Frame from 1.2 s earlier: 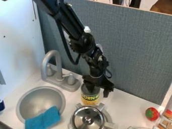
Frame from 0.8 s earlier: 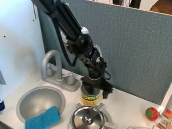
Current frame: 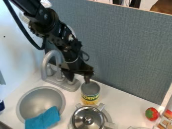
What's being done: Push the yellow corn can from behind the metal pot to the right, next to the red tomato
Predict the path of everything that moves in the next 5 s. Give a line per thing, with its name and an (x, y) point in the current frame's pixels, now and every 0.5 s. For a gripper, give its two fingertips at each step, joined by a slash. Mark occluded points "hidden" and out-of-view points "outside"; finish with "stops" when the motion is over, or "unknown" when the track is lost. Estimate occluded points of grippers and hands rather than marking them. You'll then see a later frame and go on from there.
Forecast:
yellow corn can: (90, 93) (92, 93) (96, 92) (102, 90) (108, 87) (109, 87) (110, 87) (113, 88) (118, 90) (126, 93) (134, 97)
black robot gripper: (71, 81)/(87, 83) (63, 87)/(78, 90) (68, 94)/(82, 98) (75, 94)/(89, 98) (83, 91)/(96, 95) (83, 86)/(96, 90) (83, 84)/(96, 88) (86, 84)/(99, 87) (91, 86)/(104, 89) (98, 90)/(112, 93) (105, 94)/(119, 98)

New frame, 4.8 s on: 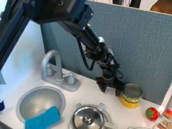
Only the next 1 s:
yellow corn can: (131, 96) (138, 99) (139, 99)
black robot gripper: (104, 92)/(117, 96) (108, 97)/(122, 102) (97, 86)/(112, 89)

